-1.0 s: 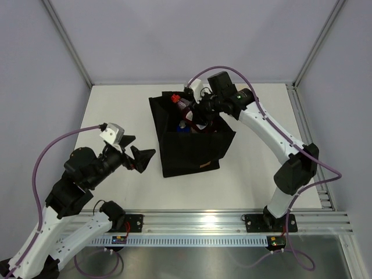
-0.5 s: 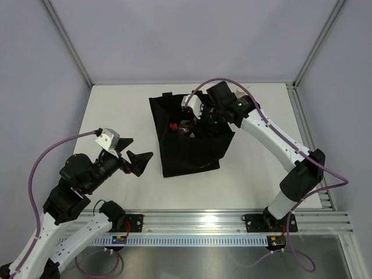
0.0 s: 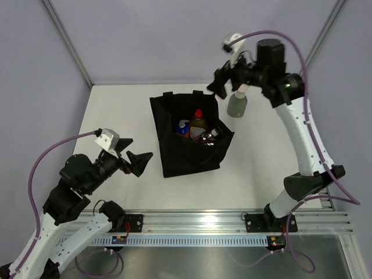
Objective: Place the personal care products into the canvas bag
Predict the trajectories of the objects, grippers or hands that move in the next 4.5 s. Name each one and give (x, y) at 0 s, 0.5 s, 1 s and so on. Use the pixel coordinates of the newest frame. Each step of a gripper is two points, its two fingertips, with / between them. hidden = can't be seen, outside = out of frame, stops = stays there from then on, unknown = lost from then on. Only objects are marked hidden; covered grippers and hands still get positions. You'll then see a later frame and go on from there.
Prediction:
grey pump bottle: (238, 103) (237, 103) (237, 103) (237, 102) (237, 106) (238, 95) (206, 89) (185, 125) (180, 129) (175, 137)
robot's left gripper: (133, 139)/(152, 152) (136, 138)/(155, 150) (141, 136)/(160, 148) (145, 134)/(164, 145) (145, 134)/(164, 145) (138, 136)/(157, 148) (136, 137)/(155, 149) (137, 138)/(155, 149) (140, 139)/(158, 151) (138, 141)/(156, 152)
robot's right gripper: (208, 87)/(222, 70) (238, 108)/(251, 97) (239, 107)/(250, 95) (234, 105)/(243, 92) (234, 105)/(240, 97) (239, 88)/(248, 80) (205, 95)/(211, 80) (188, 139)/(190, 128) (187, 131)/(192, 113) (230, 92)/(250, 78)

